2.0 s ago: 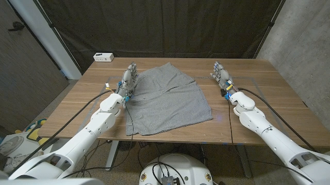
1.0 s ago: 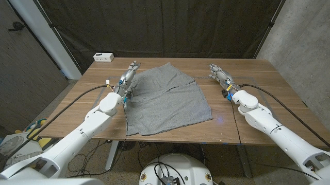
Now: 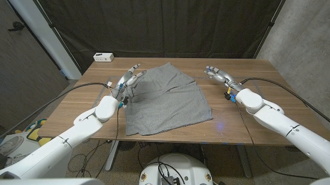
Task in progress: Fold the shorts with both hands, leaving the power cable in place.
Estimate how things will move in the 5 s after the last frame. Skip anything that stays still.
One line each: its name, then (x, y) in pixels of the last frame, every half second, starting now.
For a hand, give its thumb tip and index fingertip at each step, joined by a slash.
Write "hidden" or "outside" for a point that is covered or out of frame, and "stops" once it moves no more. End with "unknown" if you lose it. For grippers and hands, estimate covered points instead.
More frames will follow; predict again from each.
left robot hand: (146, 71)/(140, 64) (148, 77)/(142, 68) (150, 82)/(144, 73) (151, 88)/(145, 77) (152, 94)/(145, 81) (150, 102)/(145, 87) (149, 110)/(145, 93) (145, 117)/(142, 99) (141, 124)/(139, 105) (138, 130)/(135, 111) (130, 134)/(131, 116)
right robot hand: (204, 71)/(206, 67) (203, 76)/(206, 69) (202, 79)/(205, 72) (203, 84)/(205, 74) (203, 90)/(205, 78) (205, 95)/(205, 82) (207, 101)/(206, 86) (208, 107)/(205, 91) (209, 111)/(205, 96) (209, 116)/(205, 100) (208, 120)/(205, 104)

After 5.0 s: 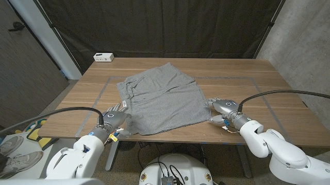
left robot hand: (130, 134)/(131, 116) (128, 135)/(128, 117) (127, 134)/(128, 119) (127, 132)/(128, 121) (126, 131)/(128, 122) (130, 133)/(130, 118) (132, 130)/(131, 119) (133, 127)/(132, 121) (134, 122)/(133, 117) (135, 119)/(135, 113) (137, 115)/(135, 110)
right robot hand: (208, 120)/(205, 104) (208, 122)/(205, 107) (208, 120)/(205, 110) (207, 119)/(204, 112) (207, 118)/(205, 113) (207, 117)/(205, 113) (207, 117)/(205, 113) (207, 117)/(205, 113) (207, 116)/(206, 112) (208, 113)/(206, 109) (208, 110)/(207, 106)

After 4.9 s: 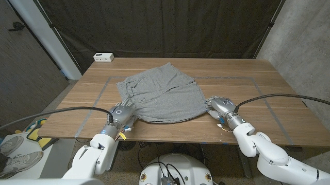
grey shorts: (163, 97) (163, 96) (163, 95) (160, 94) (158, 94) (156, 94) (154, 92) (153, 90) (150, 88) (148, 86) (146, 85)
left robot hand: (137, 116)/(136, 110) (137, 113)/(134, 107) (136, 111)/(133, 104) (127, 111)/(124, 104) (119, 109)/(116, 102) (112, 104)/(110, 98) (109, 100)/(107, 95) (107, 97)/(104, 92) (105, 94)/(103, 90) (104, 90)/(101, 87) (101, 86)/(99, 83)
right robot hand: (208, 111)/(207, 107) (208, 106)/(207, 102) (208, 101)/(207, 97) (204, 94)/(202, 90) (200, 88)/(197, 84) (195, 80)/(193, 77) (190, 71)/(189, 68) (185, 64)/(184, 61) (182, 59)/(180, 56) (178, 56)/(176, 53) (174, 54)/(172, 51)

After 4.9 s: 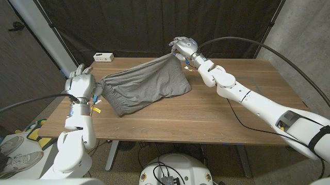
grey shorts: (146, 85) (145, 85) (143, 85) (142, 85) (140, 88) (139, 91) stops
left robot hand: (102, 86)/(99, 83) (101, 85)/(98, 82) (100, 84)/(97, 81) (98, 84)/(96, 81) (97, 87)/(91, 78) (97, 92)/(85, 76) (98, 89)/(87, 77) (105, 86)/(90, 77) (109, 89)/(95, 80) (112, 94)/(100, 85) (115, 98)/(104, 87)
right robot hand: (175, 54)/(172, 51) (172, 54)/(169, 51) (169, 54)/(167, 51) (167, 54)/(164, 51) (166, 56)/(161, 51) (166, 57)/(161, 52) (165, 58)/(164, 53) (164, 61)/(163, 55) (165, 67)/(164, 60) (166, 73)/(165, 66) (167, 80)/(166, 73)

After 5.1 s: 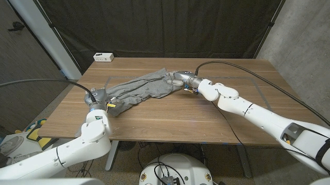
grey shorts: (139, 91) (139, 91) (138, 91) (136, 91) (135, 90) stops
left robot hand: (115, 98)/(105, 88) (118, 100)/(107, 90) (122, 101)/(111, 92) (126, 101)/(115, 93) (129, 100)/(118, 93) (128, 101)/(120, 94) (126, 101)/(121, 94) (125, 99)/(121, 93) (124, 97)/(121, 91) (124, 94)/(121, 88) (124, 91)/(121, 85)
right robot hand: (167, 81)/(166, 75) (166, 86)/(164, 79) (163, 87)/(164, 83) (166, 88)/(165, 84) (166, 88)/(166, 84) (166, 88)/(166, 84) (167, 91)/(165, 85) (167, 93)/(162, 89) (168, 97)/(162, 93) (169, 99)/(163, 95) (169, 99)/(163, 96)

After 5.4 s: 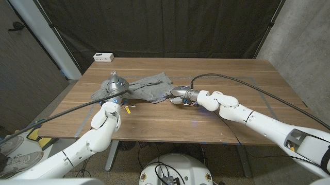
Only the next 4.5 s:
grey shorts: (134, 88) (134, 87) (134, 86) (136, 84) (139, 82) (143, 80) (145, 80) (147, 79) (152, 80) (156, 83)
left robot hand: (123, 88)/(120, 82) (123, 85)/(121, 79) (124, 82)/(122, 76) (126, 78)/(125, 72) (130, 72)/(131, 67) (134, 68)/(137, 62) (136, 66)/(140, 61) (143, 63)/(147, 59) (154, 64)/(160, 61) (163, 68)/(169, 64)

